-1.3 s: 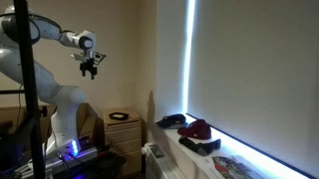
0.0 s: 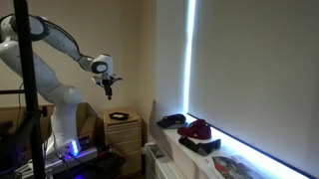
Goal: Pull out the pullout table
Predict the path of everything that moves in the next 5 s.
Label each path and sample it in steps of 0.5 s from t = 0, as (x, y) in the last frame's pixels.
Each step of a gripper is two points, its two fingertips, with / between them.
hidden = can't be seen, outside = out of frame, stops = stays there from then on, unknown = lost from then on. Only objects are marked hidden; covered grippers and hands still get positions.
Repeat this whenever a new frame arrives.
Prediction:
black robot gripper: (110, 99)/(109, 97) (112, 101)/(112, 99) (112, 110)/(113, 108) (111, 116)/(111, 113) (109, 121)/(110, 118) (109, 127)/(110, 124) (111, 128)/(111, 125) (112, 129)/(112, 125) (113, 130)/(113, 126) (115, 131)/(115, 127) (117, 132)/(116, 127)

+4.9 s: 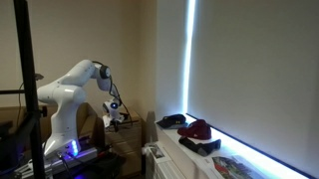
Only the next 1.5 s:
black robot gripper: (117, 132)/(116, 127) (117, 132)/(117, 128) (120, 134)/(120, 131) (124, 138)/(123, 134)

